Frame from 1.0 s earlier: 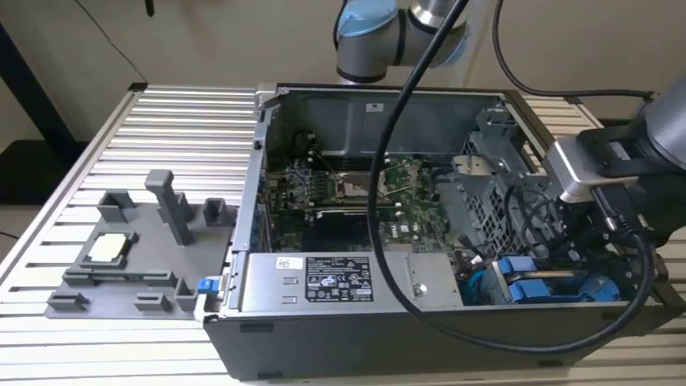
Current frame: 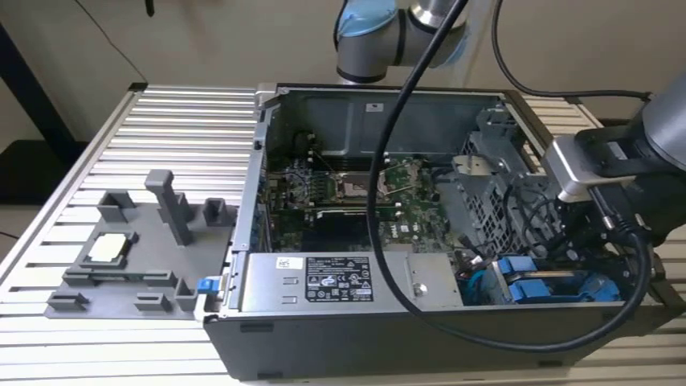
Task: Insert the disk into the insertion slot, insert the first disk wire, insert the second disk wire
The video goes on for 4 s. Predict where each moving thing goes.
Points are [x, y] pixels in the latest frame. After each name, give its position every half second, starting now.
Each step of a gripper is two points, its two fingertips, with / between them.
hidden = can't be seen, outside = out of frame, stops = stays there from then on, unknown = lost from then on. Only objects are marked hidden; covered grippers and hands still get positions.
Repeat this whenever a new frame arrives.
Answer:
gripper: [560, 247]/[562, 252] [560, 248]/[562, 253] [560, 249]/[562, 254] [557, 253]/[560, 259] [554, 251]/[561, 267] [560, 243]/[568, 259] [568, 233]/[576, 249] [574, 225]/[583, 242] [574, 225]/[583, 242]

